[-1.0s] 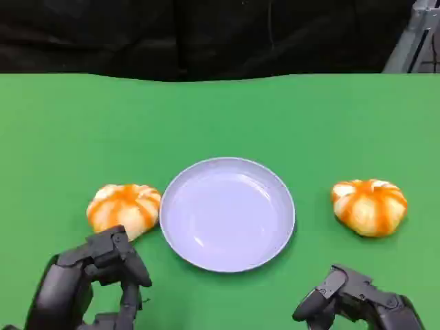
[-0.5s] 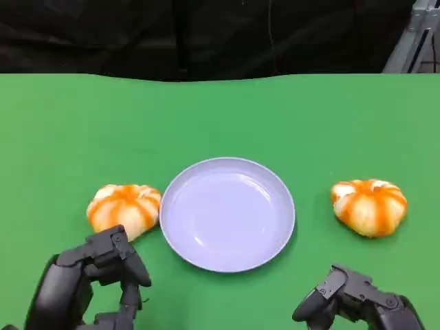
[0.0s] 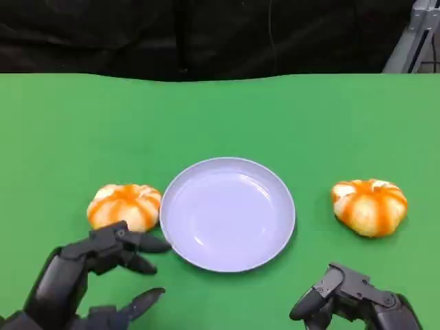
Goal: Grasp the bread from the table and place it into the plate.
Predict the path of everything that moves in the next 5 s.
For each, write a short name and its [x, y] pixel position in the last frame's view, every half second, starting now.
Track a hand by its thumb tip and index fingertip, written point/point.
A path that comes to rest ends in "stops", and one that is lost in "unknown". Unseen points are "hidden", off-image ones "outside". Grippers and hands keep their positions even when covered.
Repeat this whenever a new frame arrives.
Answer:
orange striped bread: [124, 212] [124, 212] [124, 206] [124, 196] [124, 186] [162, 172] [208, 181] [228, 208] [228, 233] stops
left robot hand: [164, 290]/[170, 247] [156, 261]/[158, 191] [148, 241]/[148, 171] [140, 227]/[139, 175] [132, 213]/[130, 179] [165, 201]/[167, 168] [207, 210]/[214, 175] [223, 229]/[235, 183] [220, 236]/[238, 178] [203, 223]/[226, 185] [182, 212]/[204, 199]
right robot hand: [312, 317]/[291, 316] [308, 313]/[284, 313] [306, 312]/[281, 312] [305, 313]/[280, 312] [304, 313]/[279, 313] [302, 315]/[278, 314] [303, 318]/[279, 317] [304, 320]/[279, 319] [302, 317]/[278, 316] [305, 315]/[282, 313] [309, 317]/[287, 315]

